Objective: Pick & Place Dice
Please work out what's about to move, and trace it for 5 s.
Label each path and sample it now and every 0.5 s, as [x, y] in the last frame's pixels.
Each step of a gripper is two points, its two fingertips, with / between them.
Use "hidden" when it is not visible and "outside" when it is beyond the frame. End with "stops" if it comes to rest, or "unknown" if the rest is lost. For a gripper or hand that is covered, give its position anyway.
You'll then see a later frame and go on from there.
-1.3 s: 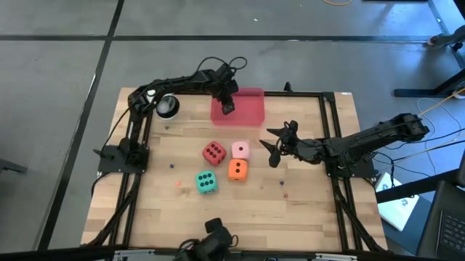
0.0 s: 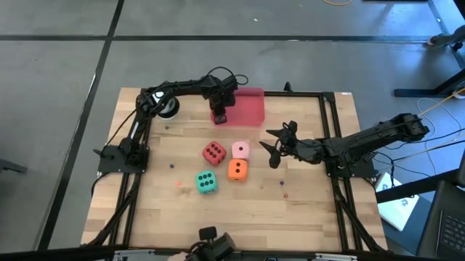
robot's left gripper: [217, 107]/[217, 108] [215, 109]/[215, 110] [215, 108]/[216, 111] [215, 101]/[216, 105] [221, 89]/[224, 94] [225, 91]/[227, 96] [224, 85]/[225, 91] [213, 99]/[213, 105] [201, 113]/[202, 119] [202, 134]/[202, 139] [200, 144]/[200, 149]
robot's right gripper: [260, 142]/[266, 131] [260, 142]/[266, 131] [260, 142]/[266, 131] [260, 142]/[266, 131] [260, 142]/[267, 131] [260, 141]/[267, 130] [258, 142]/[263, 129] [257, 140]/[263, 128] [256, 143]/[261, 130] [256, 151]/[258, 137] [256, 153]/[258, 140]

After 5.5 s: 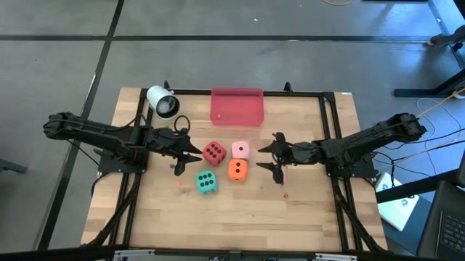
robot's left gripper: [203, 148]/[203, 154] [210, 152]/[210, 157] [216, 152]/[216, 157] [216, 152]/[217, 157] [217, 151]/[217, 157] [217, 152]/[217, 157] [217, 151]/[217, 157] [217, 152]/[217, 157] [217, 152]/[217, 157] [217, 150]/[217, 155] [221, 139]/[221, 143]
robot's right gripper: [257, 165]/[258, 153] [269, 179]/[269, 166] [276, 183]/[281, 174] [278, 189]/[284, 180] [279, 189]/[285, 180] [280, 187]/[285, 180] [281, 185]/[283, 182] [281, 185]/[283, 183] [278, 185]/[279, 183] [268, 170]/[269, 167] [258, 153]/[258, 150]

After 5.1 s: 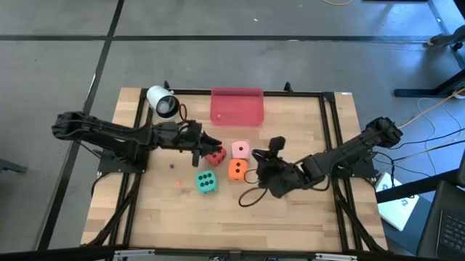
small purple die: hidden hidden [233, 144] [232, 144] [230, 144] [229, 142] [228, 138] stops
robot's right gripper: [253, 153]/[253, 150] [238, 146]/[238, 143] [233, 145]/[233, 142] [231, 146]/[231, 143] [228, 144]/[228, 141] [226, 141]/[227, 138] [226, 137]/[227, 134] [226, 137]/[226, 134] [226, 138]/[226, 135] [225, 141]/[226, 135] [224, 142]/[226, 135]

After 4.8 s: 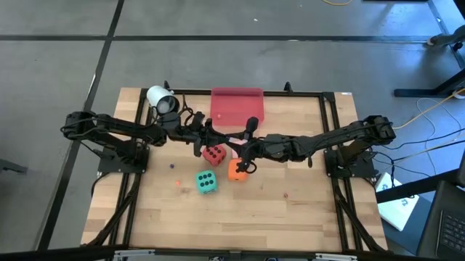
small purple die: [228, 138] [227, 134] [226, 130] [222, 119] [219, 108] [225, 102] hidden hidden hidden hidden hidden
robot's left gripper: [227, 134]/[227, 135] [227, 135]/[227, 136] [226, 129]/[226, 130] [220, 114]/[220, 115] [217, 104]/[217, 105] [222, 96]/[223, 97] [222, 98]/[223, 98] [220, 106]/[220, 106] [219, 110]/[219, 111] stops
robot's right gripper: [225, 142]/[226, 135] [226, 142]/[229, 132] [235, 141]/[239, 129] [256, 141]/[261, 129] [264, 141]/[270, 132] [265, 148]/[270, 139] [264, 151]/[269, 141] stops

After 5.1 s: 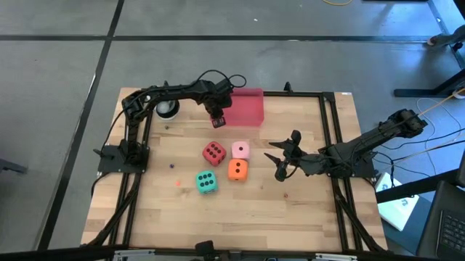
robot's left gripper: [218, 111]/[219, 112] [218, 110]/[219, 113] [220, 98]/[222, 103] [228, 107]/[229, 112] [219, 121]/[219, 127] [215, 134]/[215, 139] [214, 139]/[214, 144] [215, 148]/[214, 154] [216, 152]/[214, 160] [219, 147]/[217, 156] [220, 143]/[218, 154]

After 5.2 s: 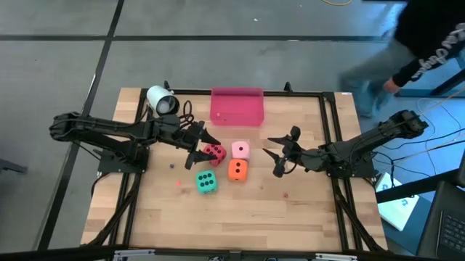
robot's left gripper: [220, 140]/[218, 153] [221, 135]/[218, 153] [220, 129]/[219, 148] [218, 127]/[220, 145] [216, 131]/[217, 149] [214, 135]/[211, 153] [218, 133]/[212, 151] [214, 137]/[209, 154] [221, 140]/[212, 156] [220, 142]/[212, 158] [218, 137]/[210, 154]

